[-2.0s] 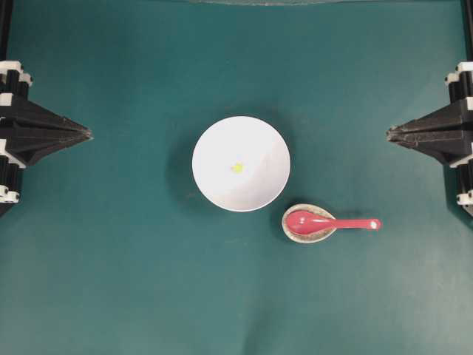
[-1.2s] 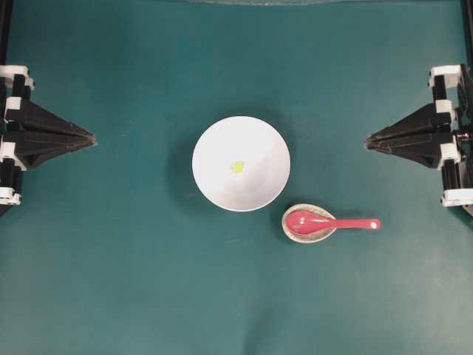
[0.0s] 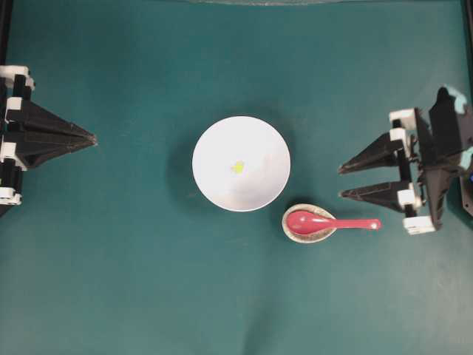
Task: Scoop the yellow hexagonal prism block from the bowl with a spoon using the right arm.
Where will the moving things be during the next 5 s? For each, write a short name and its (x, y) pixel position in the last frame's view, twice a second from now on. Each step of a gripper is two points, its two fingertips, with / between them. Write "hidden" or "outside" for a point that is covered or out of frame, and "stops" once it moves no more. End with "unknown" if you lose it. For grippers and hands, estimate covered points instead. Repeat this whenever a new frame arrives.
robot's right gripper: (348, 206)/(343, 162) (347, 233)/(341, 193) (347, 249)/(341, 210) (345, 246)/(340, 208) (346, 239)/(343, 201) (349, 240)/(346, 202) (351, 240)/(348, 210) (356, 238)/(353, 212) (356, 240)/(352, 211) (355, 244)/(351, 209) (354, 244)/(350, 209)

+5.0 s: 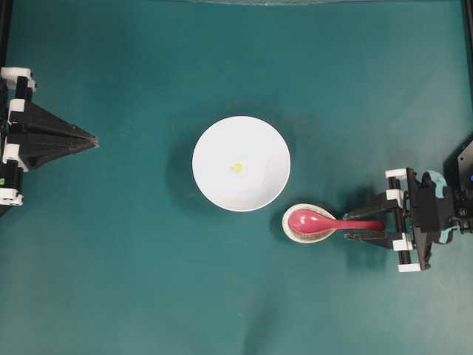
red spoon: (332, 223) (331, 223) (331, 223) (331, 223) (328, 219) (321, 205) (313, 190) (297, 176) (278, 163) (275, 163) (279, 158)
robot's left gripper: (95, 139)/(94, 147) (95, 139)/(94, 148) (95, 140)/(95, 148) (95, 140)/(95, 148) (96, 140)/(95, 148) (96, 140)/(95, 148) (93, 139)/(92, 148) (87, 136)/(87, 145) stops
robot's right gripper: (354, 245)/(350, 209) (349, 240)/(347, 205) (348, 240)/(346, 205) (349, 240)/(346, 205) (348, 235)/(347, 209) (347, 234)/(344, 207) (335, 210)/(331, 179) (316, 180)/(314, 150) (299, 170)/(299, 142) (289, 171)/(288, 145) (293, 166)/(294, 140)

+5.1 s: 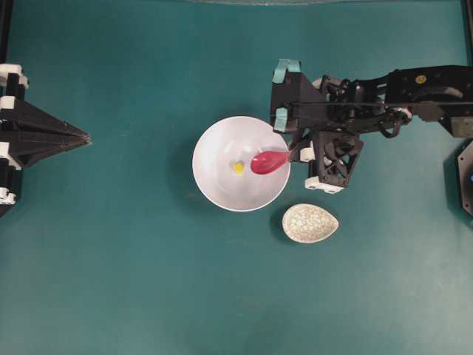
red spoon: (280, 158) (274, 160) (266, 162) (252, 160) (240, 158) (240, 158) (237, 156) (252, 143) (277, 136) (284, 134) (275, 132)
yellow hexagonal block: (238, 168) (236, 168) (233, 168) (219, 167) (208, 164) (209, 162) (206, 158) (220, 143) (243, 135) (250, 133) (240, 131)
robot's right gripper: (292, 166)/(293, 140) (281, 167)/(283, 142) (275, 168)/(276, 143) (257, 166)/(259, 141) (242, 165)/(244, 139) (248, 167)/(251, 142) (248, 166)/(252, 141) (263, 153)/(267, 126) (296, 149)/(299, 121) (304, 147)/(307, 118) (287, 145)/(290, 115)

